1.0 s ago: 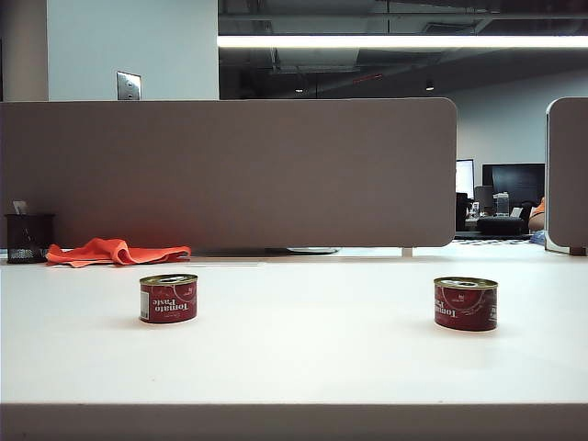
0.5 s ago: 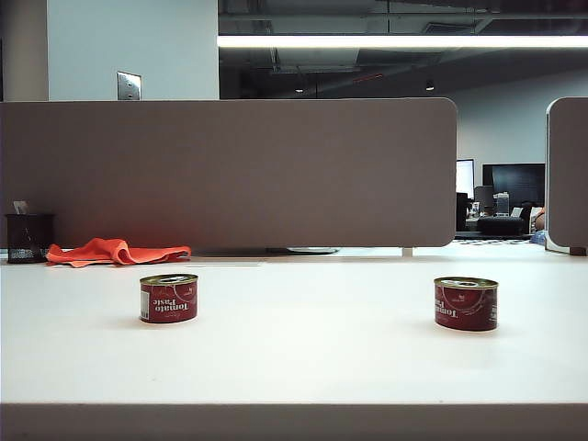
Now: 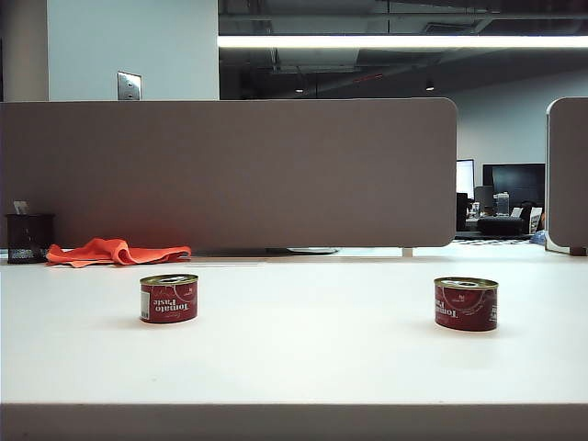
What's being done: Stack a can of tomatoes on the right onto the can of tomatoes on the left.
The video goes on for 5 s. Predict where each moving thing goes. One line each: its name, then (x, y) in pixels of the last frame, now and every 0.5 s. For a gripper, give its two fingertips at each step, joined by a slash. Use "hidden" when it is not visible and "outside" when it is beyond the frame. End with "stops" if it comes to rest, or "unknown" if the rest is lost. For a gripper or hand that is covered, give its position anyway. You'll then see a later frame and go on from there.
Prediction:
red tomato paste can: (466, 304) (466, 304) (466, 304) (466, 304) (466, 304) (467, 304) (469, 304) (474, 303) (440, 264) (337, 212) (213, 208)
robot's right gripper: outside outside (529, 37)/(530, 37) (456, 189)/(518, 189) (424, 243)/(487, 247) (421, 273)/(485, 278) (439, 302)/(507, 306) (447, 303)/(502, 305) (437, 278)/(480, 280) (300, 174)/(340, 179) (162, 197)/(209, 201)

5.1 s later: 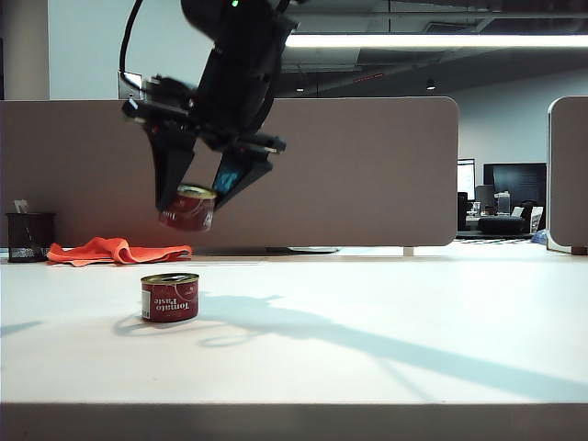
red tomato paste can: (188, 208) (178, 233) (169, 255) (167, 262) stops
robot's right gripper: (161, 207)/(208, 210) (144, 231)/(192, 232) (140, 264)/(188, 259) (120, 249)/(192, 246) (248, 28)/(250, 28) outside outside outside outside outside outside

